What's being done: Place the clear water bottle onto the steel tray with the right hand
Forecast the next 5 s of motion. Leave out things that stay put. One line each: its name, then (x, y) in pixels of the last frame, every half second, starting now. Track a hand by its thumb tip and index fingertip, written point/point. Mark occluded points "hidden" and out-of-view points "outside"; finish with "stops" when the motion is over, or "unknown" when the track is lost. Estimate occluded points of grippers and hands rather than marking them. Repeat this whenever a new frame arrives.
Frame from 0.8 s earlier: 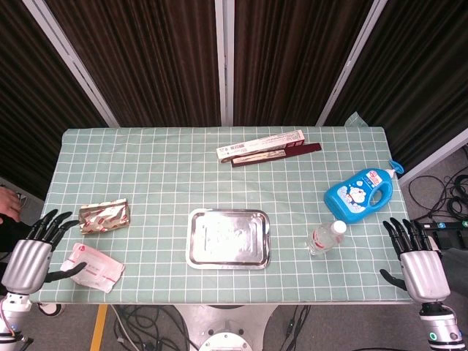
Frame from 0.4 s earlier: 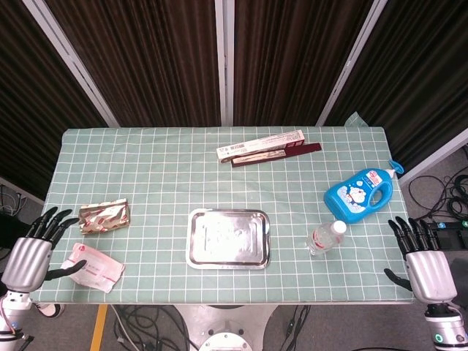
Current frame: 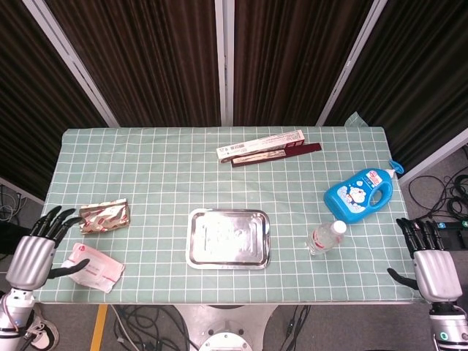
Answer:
clear water bottle: (325, 238) (325, 238) (325, 238) (325, 239) (322, 236) (319, 224) (305, 218) (311, 214) (263, 219) (281, 215) (291, 215)
right robot hand: (388, 269)/(396, 219) (361, 261)/(371, 216) (329, 255)/(335, 213) (312, 248)/(313, 223) (308, 240)/(308, 227) (303, 228)/(304, 215) (289, 224)/(290, 210) (295, 221)/(298, 209) (246, 227)/(248, 211) (265, 222)/(266, 209) (275, 222)/(276, 210)

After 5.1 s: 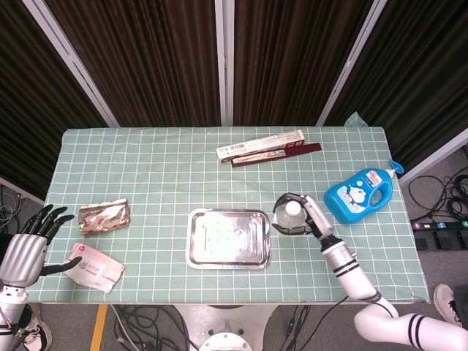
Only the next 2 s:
clear water bottle: (288, 216) (246, 229) (242, 233) (239, 234) (238, 235)
left robot hand: (81, 258)/(75, 216) (75, 257)/(67, 215) stops
right robot hand: (272, 224)/(273, 212) (230, 233)/(230, 218) (227, 244)/(225, 225) (245, 246)/(237, 204) (300, 247)/(287, 196)

